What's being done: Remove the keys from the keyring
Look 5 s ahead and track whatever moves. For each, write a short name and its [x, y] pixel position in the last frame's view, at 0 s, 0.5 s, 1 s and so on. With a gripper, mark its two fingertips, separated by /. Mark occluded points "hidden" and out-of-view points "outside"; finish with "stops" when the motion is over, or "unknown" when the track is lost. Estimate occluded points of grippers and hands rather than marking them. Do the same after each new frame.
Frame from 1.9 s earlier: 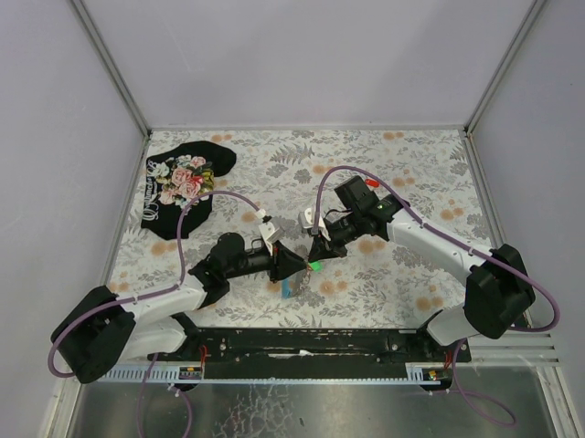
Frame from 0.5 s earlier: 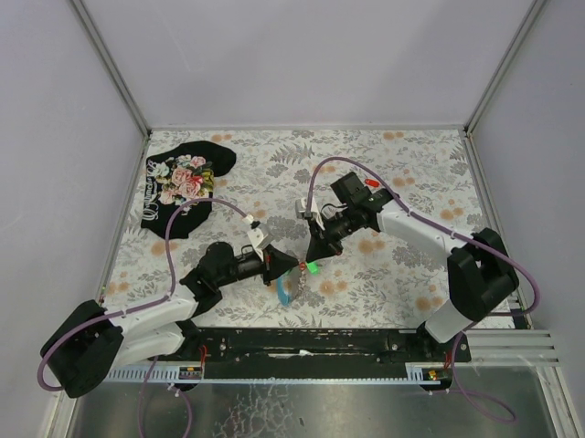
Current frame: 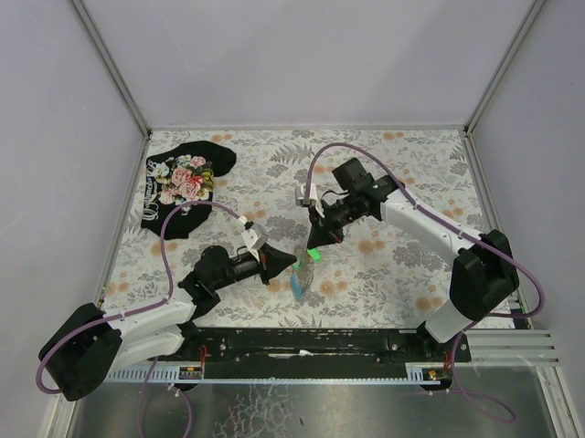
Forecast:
metal keyring with blue handle: [301, 276] [307, 241] [317, 266] [315, 268] [312, 269] [310, 277] [304, 277] stops
key with green tag: [314, 253] [324, 232] [329, 248] [328, 253] [326, 258] stops
key with red tag: hidden [321, 237] [324, 253] hidden hidden [325, 268] [320, 267] [318, 265] hidden [317, 261] [316, 263]
robot's left gripper: [298, 259]/[298, 259] [296, 249]/[300, 257] [296, 244]/[300, 250] [304, 251]/[307, 257] [310, 258]/[313, 265] [310, 258]/[314, 264] [312, 258]/[315, 265] [314, 260]/[315, 262] [315, 260]/[315, 260] [311, 258]/[311, 259] [309, 258]/[310, 259]
robot's right gripper: [308, 246]/[308, 246] [317, 225]/[317, 225] [321, 245]/[321, 245] [317, 255]/[317, 255] [317, 256]/[317, 256] [316, 258]/[316, 258] [315, 258]/[315, 258] [315, 258]/[315, 258] [314, 255]/[314, 255] stops

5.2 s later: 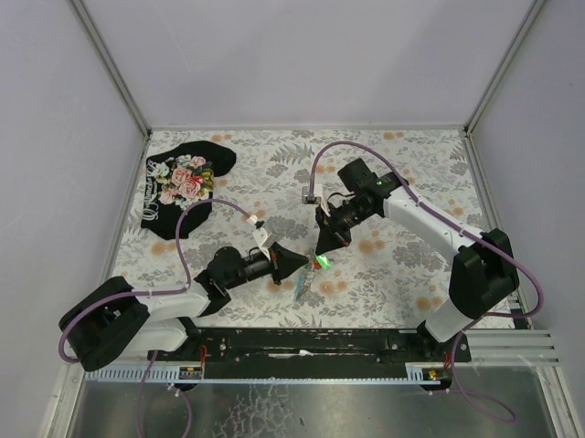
metal keyring with blue handle: [304, 279] [315, 270] [317, 267] [316, 268] [316, 270] [317, 270] [317, 271] [313, 271] [308, 275] [306, 274] [308, 269]
key with green tag: [323, 260] [327, 249] [328, 247] [327, 248] [327, 249] [326, 249] [328, 248] [331, 248] [328, 254] [324, 259] [313, 258]
key with red tag: [316, 265] hidden hidden hidden hidden hidden hidden [325, 255] [320, 257] [317, 257] [314, 252]
robot's left gripper: [308, 259]/[309, 259] [310, 257]/[311, 257] [309, 256]/[312, 261] [311, 252]/[315, 257] [317, 247]/[320, 252] [320, 248]/[322, 250] [321, 250]/[321, 250] [320, 250]/[321, 250] [316, 252]/[316, 253] [314, 251]/[314, 252] [308, 249]/[308, 249]
robot's right gripper: [317, 252]/[317, 252] [319, 241]/[319, 241] [320, 243]/[320, 243] [319, 243]/[319, 243] [318, 244]/[318, 244] [318, 244]/[318, 244] [321, 240]/[321, 240] [327, 239]/[327, 239] [324, 246]/[324, 246] [320, 251]/[320, 251] [318, 255]/[318, 255]

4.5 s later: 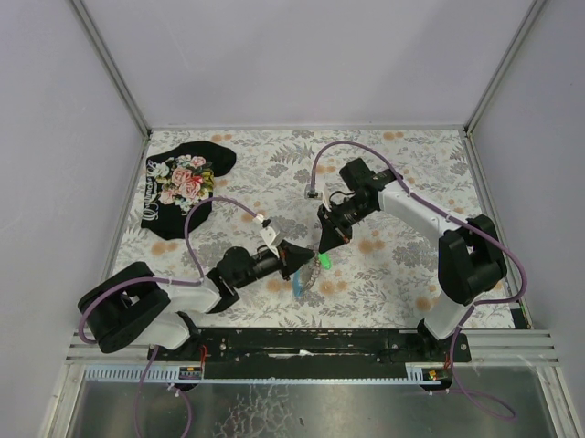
metal keyring with blue handle: [306, 275] [308, 269] [312, 265] [319, 264] [321, 262] [315, 266] [309, 269] [313, 272] [321, 273] [327, 273] [329, 273]
key with green tag: [324, 259] [314, 258] [304, 259] [301, 263] [302, 262] [304, 260] [306, 258] [315, 260] [322, 260] stops
key with red tag: [317, 257] [314, 252] [312, 248] hidden hidden hidden [314, 254] [323, 257] [332, 257] [334, 255] hidden
robot's left gripper: [314, 251]/[314, 252] [308, 249]/[309, 250] [305, 248]/[305, 248] [307, 249]/[307, 249] [308, 247]/[309, 248] [308, 247]/[308, 247] [308, 246]/[308, 246] [301, 238]/[306, 247] [296, 245]/[303, 256] [311, 243]/[316, 253] [319, 245]/[323, 255]
robot's right gripper: [320, 251]/[320, 251] [317, 254]/[317, 254] [319, 252]/[319, 251] [320, 244]/[317, 232] [314, 241]/[312, 233] [312, 247]/[309, 239] [310, 249]/[308, 247] [314, 250]/[314, 250] [326, 250]/[326, 250] stops

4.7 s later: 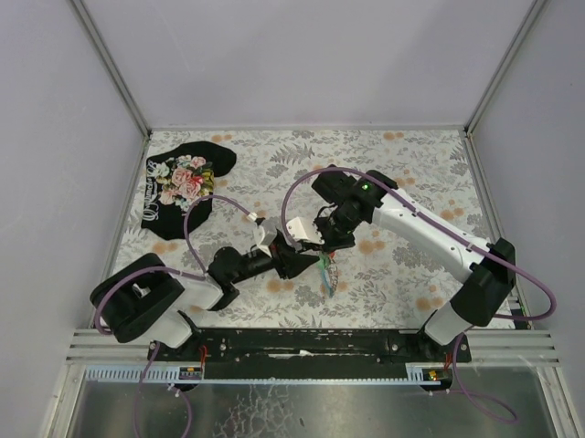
metal keyring with blue handle: [328, 274] [330, 273] [331, 271] [333, 270] [323, 272] [319, 266] [316, 258] [313, 252] [309, 255] [307, 253] [309, 242]
key with green tag: [324, 260] [322, 261] [321, 262] [319, 264] [320, 261] [313, 257] [304, 252] [295, 247] [296, 246] [295, 242] [293, 231]
key with red tag: [333, 255] hidden hidden hidden [330, 258] hidden hidden hidden [303, 234] [303, 234] hidden
robot's left gripper: [315, 246]/[319, 256] [322, 246]/[325, 253] [324, 251]/[324, 252] [325, 250]/[326, 252] [324, 250]/[324, 250] [313, 243]/[313, 244] [304, 235]/[304, 236] [301, 233]/[301, 234] [301, 233]/[301, 233] [299, 228]/[300, 229] [297, 208]/[297, 209]
robot's right gripper: [328, 251]/[328, 251] [326, 252]/[326, 252] [326, 252]/[326, 252] [326, 252]/[326, 252] [325, 257]/[323, 250] [325, 251]/[322, 240] [319, 230]/[318, 230] [321, 225]/[321, 225] [321, 243]/[321, 242] [323, 233]/[322, 226] [322, 219]/[322, 213]

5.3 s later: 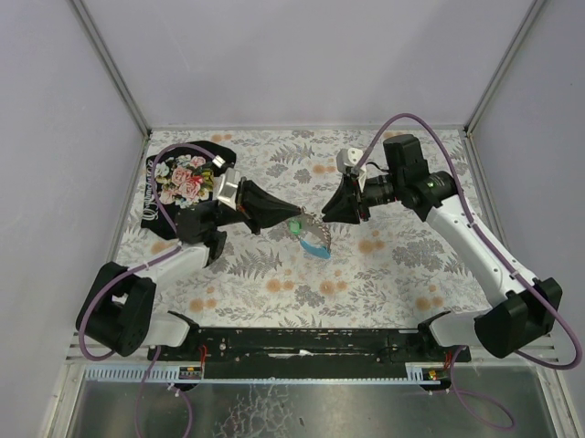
metal keyring with blue handle: [312, 235] [307, 231] [307, 228] [311, 228] [313, 228] [314, 227] [313, 226] [314, 227] [298, 228] [312, 227] [314, 232]
key with green tag: [294, 224] [297, 219] [300, 214] [302, 213] [303, 213] [304, 212] [300, 214] [300, 216] [306, 213] [300, 221] [299, 225]
key with red tag: hidden hidden [312, 206] [312, 203] [312, 201] [315, 204] [311, 202] [309, 202] [320, 219] [311, 211] hidden
robot's left gripper: [299, 207]/[299, 208] [301, 204]/[301, 205] [303, 199]/[303, 199] [304, 198]/[304, 198] [307, 196]/[307, 197] [307, 196]/[307, 196] [306, 197]/[306, 198] [306, 199]/[307, 199] [303, 201]/[303, 201] [298, 203]/[299, 203] [300, 205]/[300, 206]
robot's right gripper: [323, 219]/[322, 212] [323, 223]/[322, 217] [319, 233]/[318, 226] [319, 223]/[318, 209] [312, 222]/[311, 205] [310, 210]/[310, 205] [319, 204]/[319, 203] [321, 210]/[321, 210] [314, 214]/[314, 214] stops

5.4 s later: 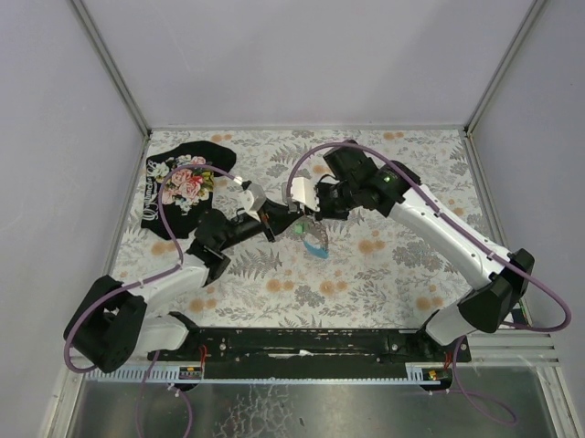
metal keyring with blue handle: [313, 236] [313, 241] [311, 246] [321, 247] [328, 242] [331, 237] stops
key with green tag: [299, 228] [307, 228] [310, 231] hidden hidden [322, 227] stops
key with red tag: hidden [316, 225] [324, 233] [331, 235] hidden hidden hidden hidden hidden hidden hidden
robot's left gripper: [303, 210]/[303, 210] [309, 213]/[309, 214] [314, 219]/[314, 220] stops
robot's right gripper: [317, 213]/[317, 213] [319, 213]/[319, 213] [321, 215]/[321, 215] [319, 215]/[318, 213] [313, 214]/[306, 205] [303, 206]/[295, 191] [335, 194]/[335, 184] [327, 210]/[327, 207] [321, 209]/[320, 204] [323, 212]/[322, 206] [324, 214]/[323, 207]

